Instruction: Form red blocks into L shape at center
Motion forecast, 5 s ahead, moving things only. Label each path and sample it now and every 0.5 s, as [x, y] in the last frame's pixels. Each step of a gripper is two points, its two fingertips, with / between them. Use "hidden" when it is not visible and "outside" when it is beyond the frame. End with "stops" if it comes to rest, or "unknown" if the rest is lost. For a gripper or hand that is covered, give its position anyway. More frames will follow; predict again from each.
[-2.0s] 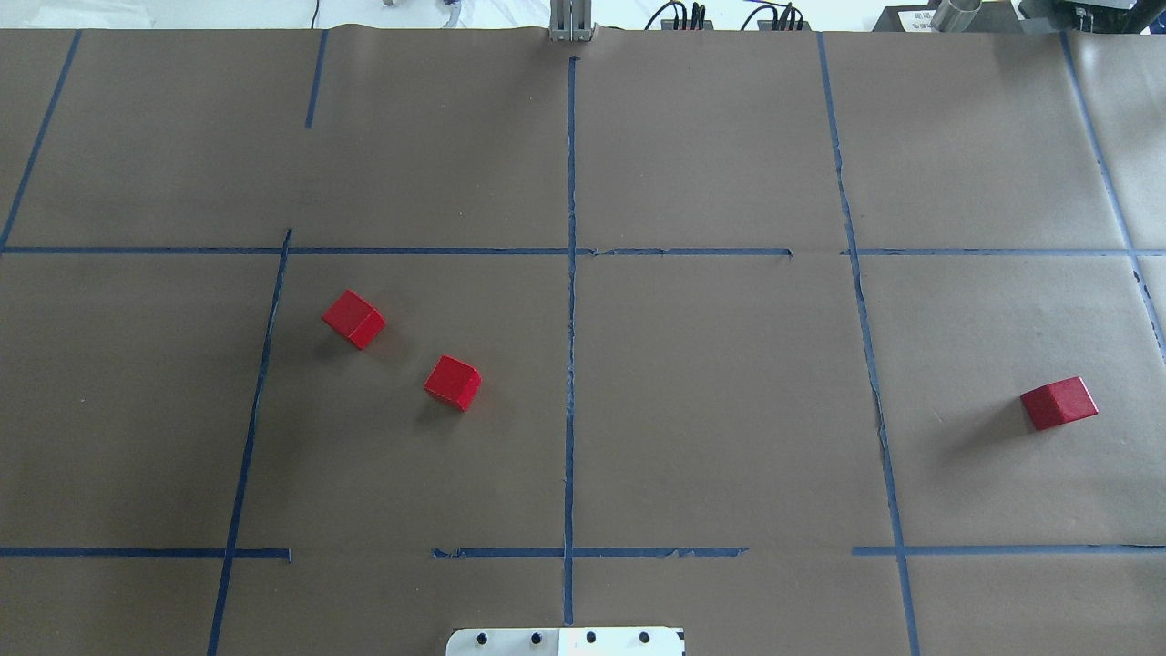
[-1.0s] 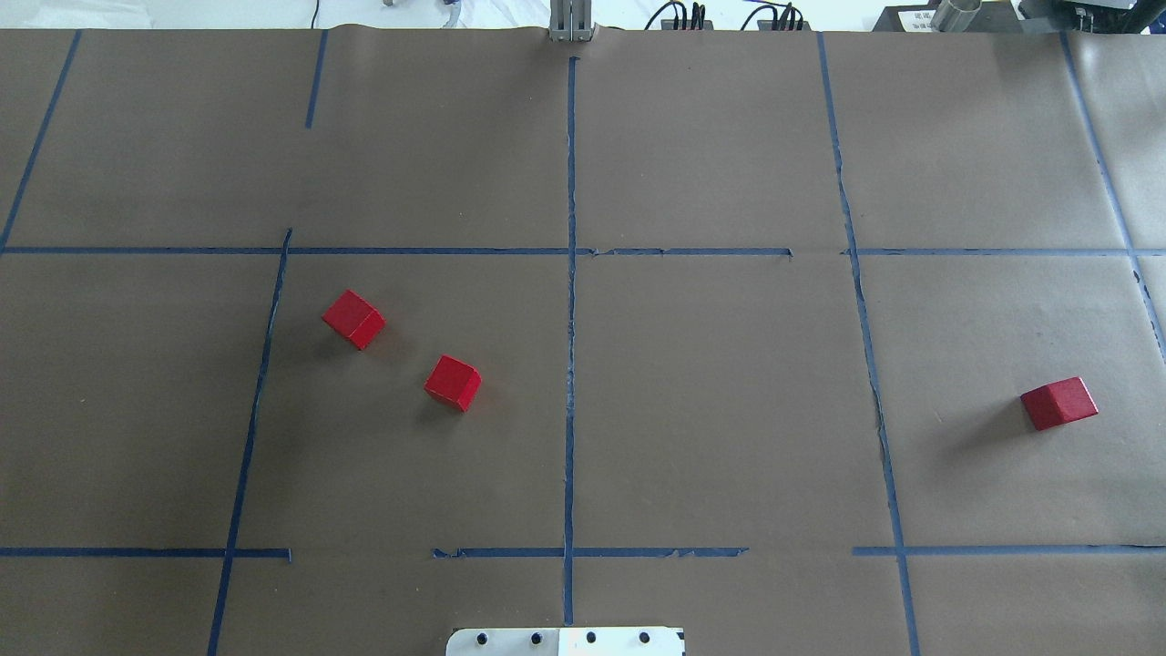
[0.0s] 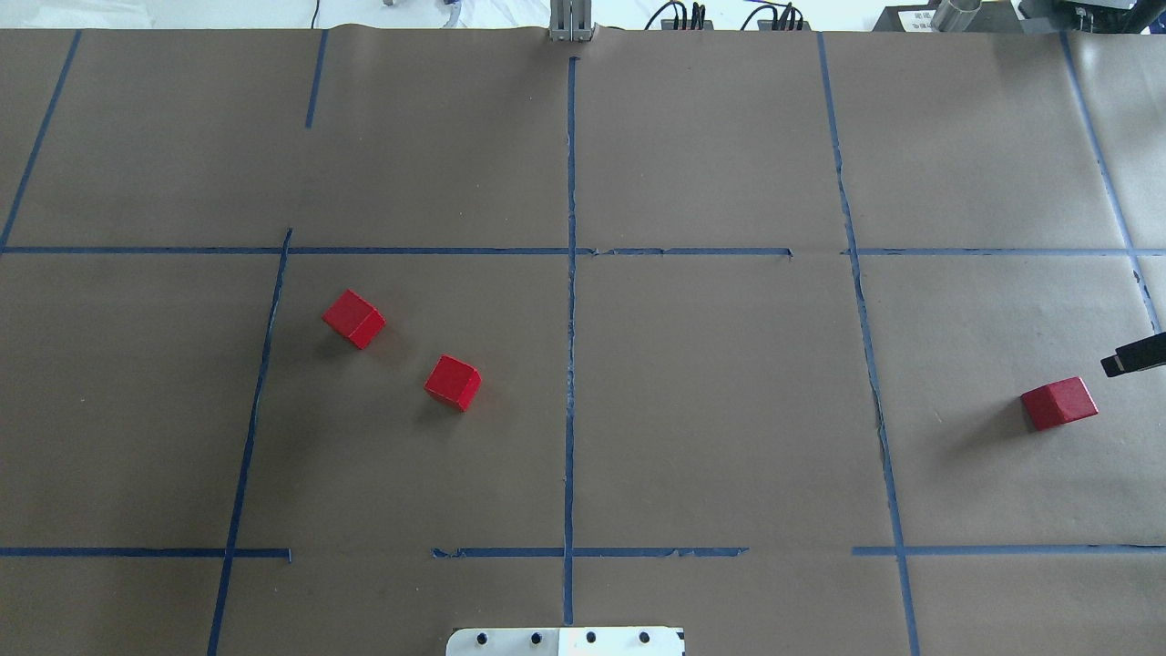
red block: [1058, 403] [1058, 403] [1058, 403] [1058, 403] [1058, 403] [1051, 401] [863, 404] [701, 413] [654, 410] [586, 386] [578, 394]
robot's right gripper: [1105, 373]/outside [1058, 403]/[1120, 387] [1051, 414]/[1111, 396] [1047, 419]/[1106, 401] [1039, 418]/[1093, 401] [1010, 412]/[1045, 402] [850, 406]/[884, 397] [686, 422]/[726, 417] [599, 405]/[640, 403] [561, 393]/[601, 395] [554, 408]/[594, 410]

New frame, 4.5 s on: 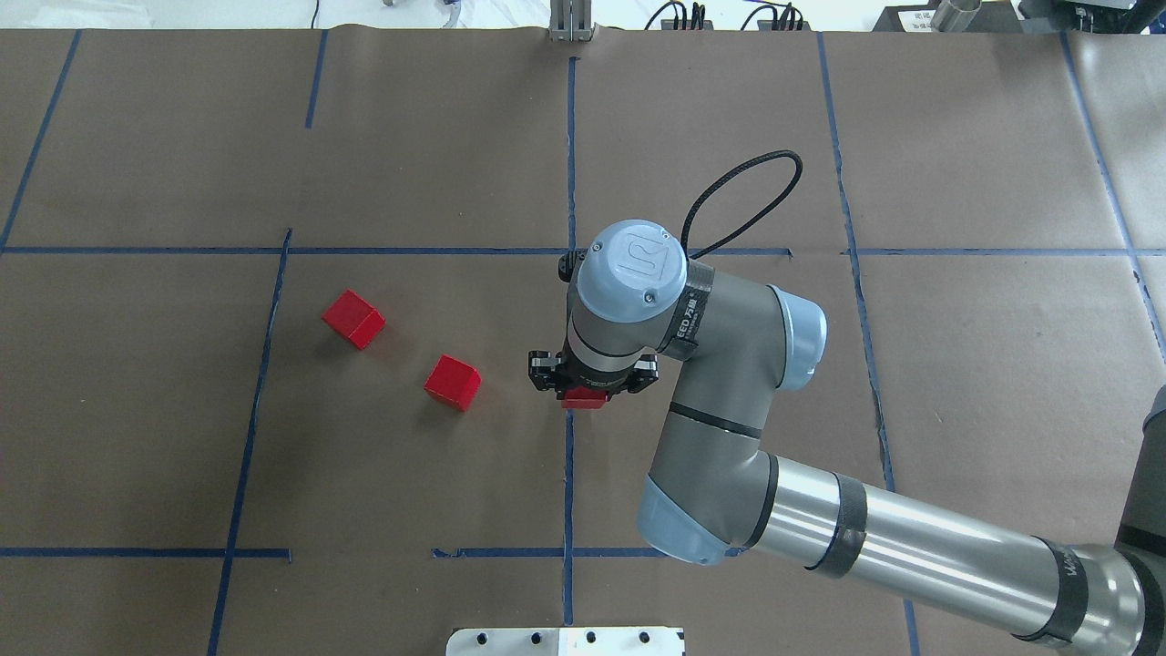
red block: [583, 384] [578, 395] [572, 405] stops
robot's left gripper: outside outside outside outside outside outside [127, 281]/[182, 287] [278, 320]/[337, 335] [380, 372]/[443, 394] [414, 385]/[478, 410] [421, 378]/[484, 403]
robot's right gripper: [560, 394]/[601, 396] [554, 409]/[594, 411] [554, 416]/[593, 417] [540, 410]/[601, 412] [545, 380]/[615, 383] [622, 341]/[696, 352] [731, 316]/[804, 327] [790, 316]/[863, 321] stops

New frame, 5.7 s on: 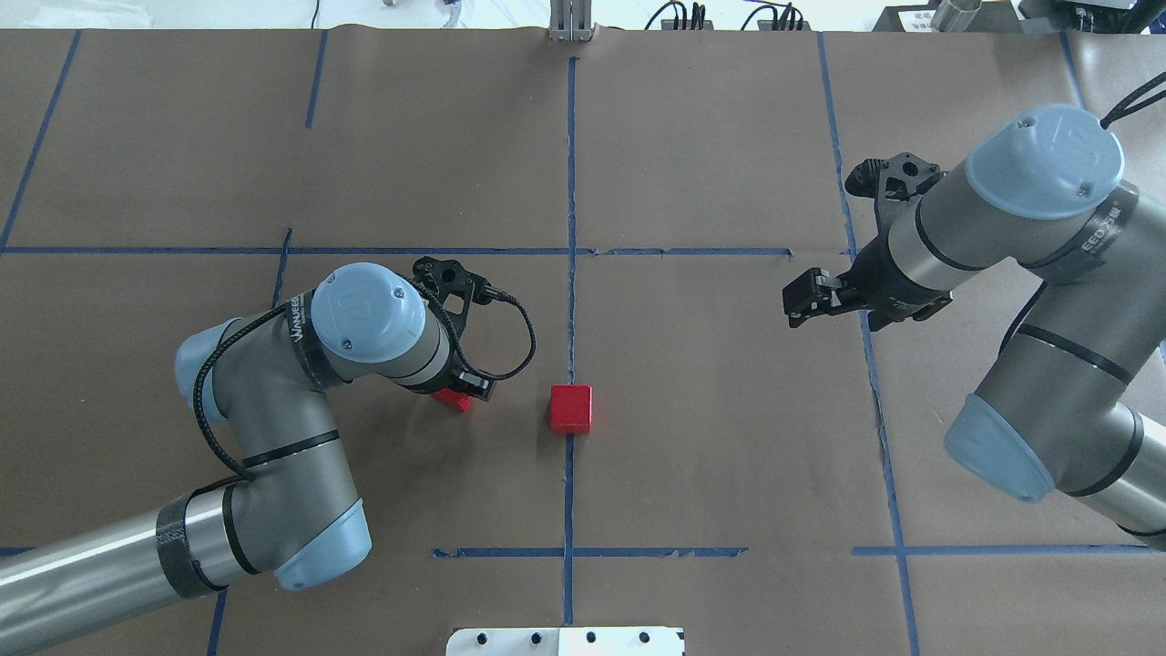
red block: [457, 384] [484, 354] [548, 327] [558, 336] [565, 346] [571, 356] [572, 366] [567, 370] [569, 376] stops
robot's left gripper: [433, 372]/[481, 391] [469, 342]/[506, 356] [536, 318]/[575, 324] [554, 337]/[594, 336] [553, 348]/[592, 347] [555, 353]/[595, 351] [557, 363]/[597, 362] [552, 369]/[591, 369] [551, 376]/[591, 376] [555, 383]/[595, 382] [548, 382]/[610, 381]

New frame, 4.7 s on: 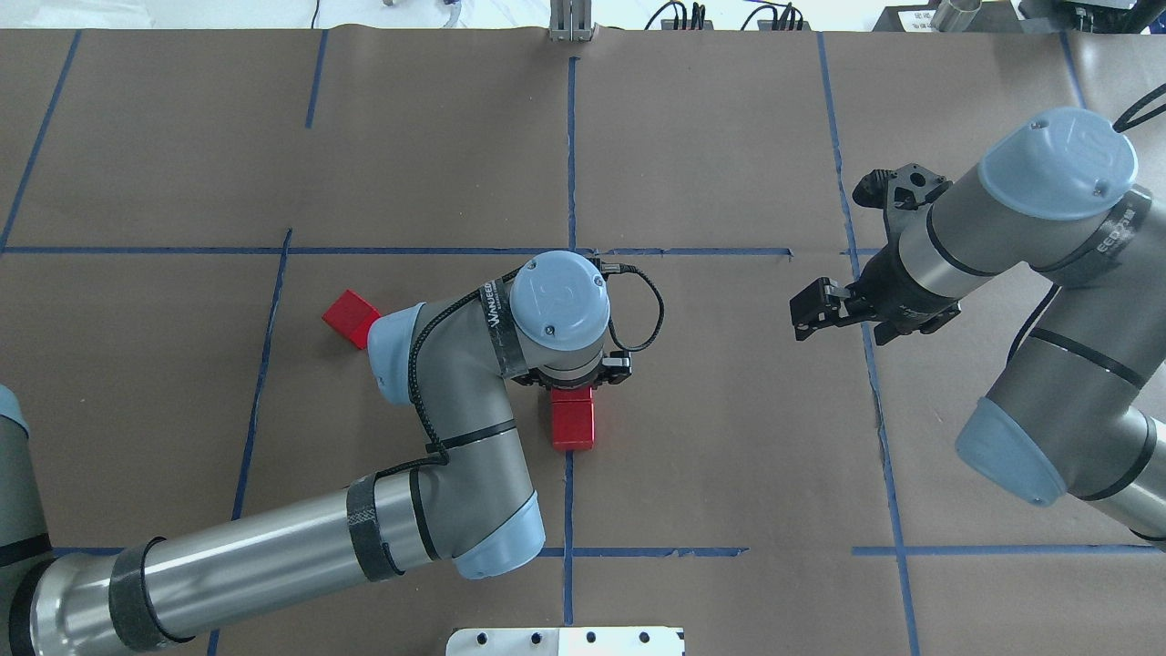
red block: [353, 319] [353, 319] [353, 319] [353, 319] [353, 319] [353, 319] [353, 319] [358, 324] [385, 315] [418, 325] [457, 380]
robot's left gripper: [556, 384]/[597, 383] [546, 377]/[616, 376] [486, 336]/[557, 338] [373, 276]/[437, 299] [326, 275]/[384, 305] [323, 286]/[381, 313] [325, 297]/[383, 324] [340, 316]/[389, 340] [370, 315]/[404, 329] [408, 325]/[449, 318] [452, 403]/[483, 371]

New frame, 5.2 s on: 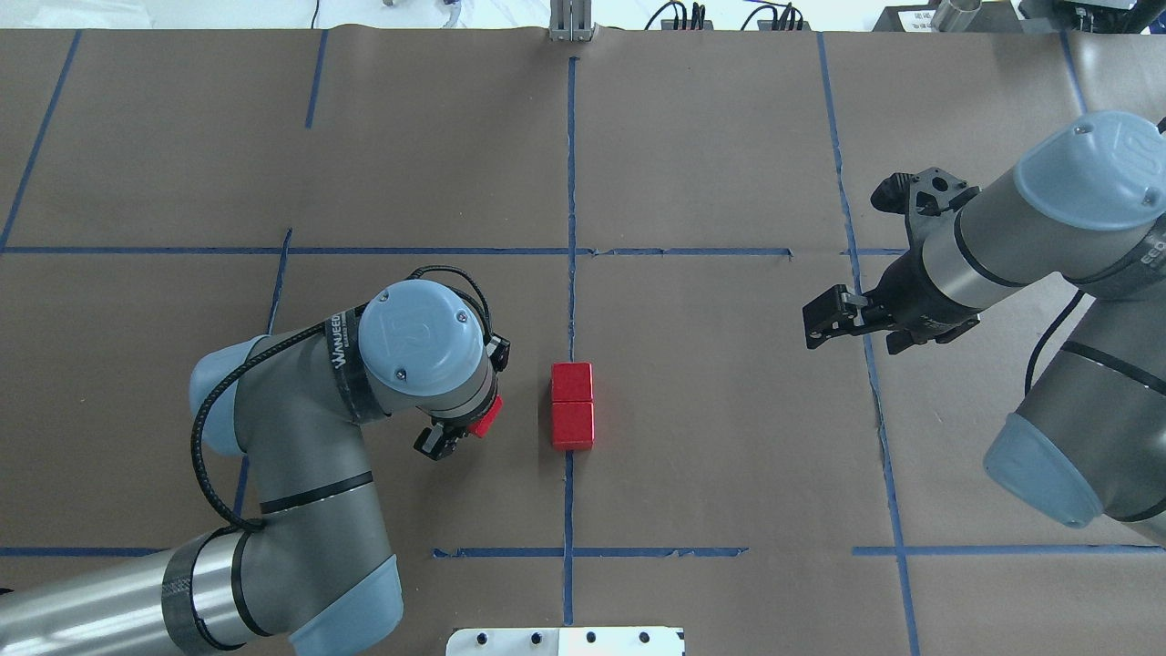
red block: [474, 410] [482, 407] [501, 397] [515, 390] [526, 385] stops
robot's left gripper: [464, 426]/[489, 389] [484, 431]/[493, 388] [507, 423]/[510, 380] [523, 413]/[524, 371] [533, 409]/[535, 367] [532, 408]/[534, 367] [535, 405]/[536, 365] [534, 409]/[536, 361] [541, 415]/[544, 346] [542, 394]/[552, 322] [484, 401]/[523, 332]
robot's right gripper: [811, 342]/[886, 347] [812, 342]/[886, 347] [812, 341]/[887, 346] [813, 341]/[887, 346] [813, 341]/[887, 346] [813, 342]/[887, 347] [812, 342]/[887, 348] [812, 342]/[887, 348] [812, 342]/[886, 348] [814, 339]/[889, 345] [861, 300]/[937, 312]

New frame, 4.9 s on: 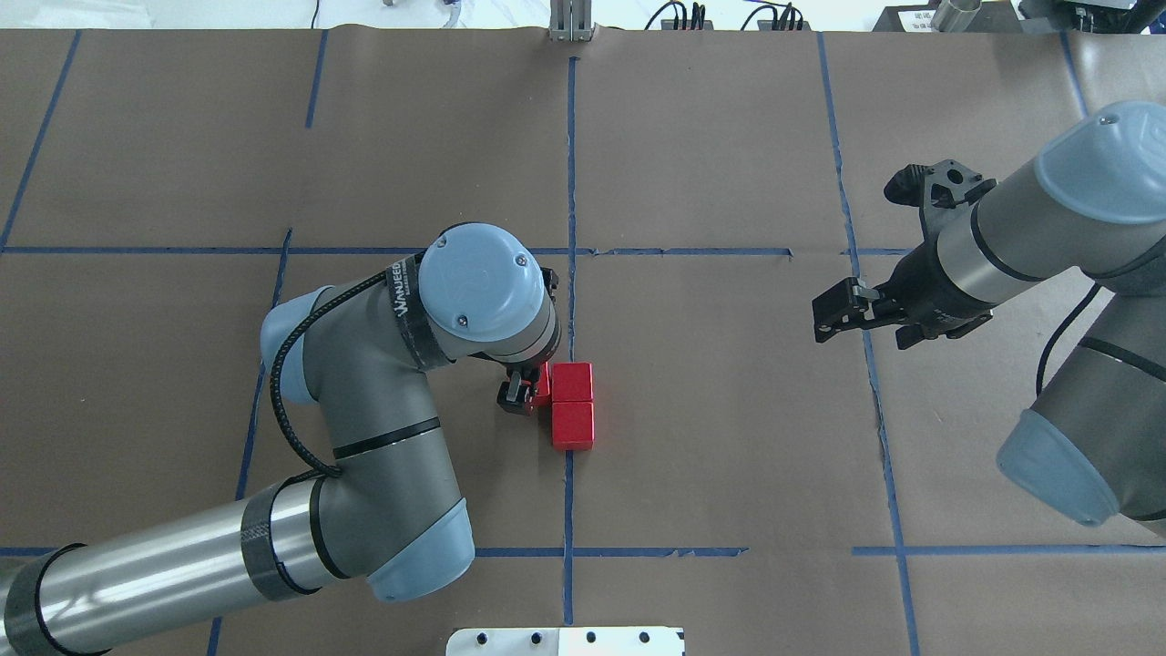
robot's left gripper: [506, 394]/[535, 322] [413, 394]/[474, 338] [241, 349]/[323, 330] [33, 288]/[118, 297] outside outside outside outside outside outside outside
robot's right gripper: [841, 315]/[917, 324] [926, 277]/[1003, 295] [1051, 262]/[1129, 280] outside outside outside outside stops

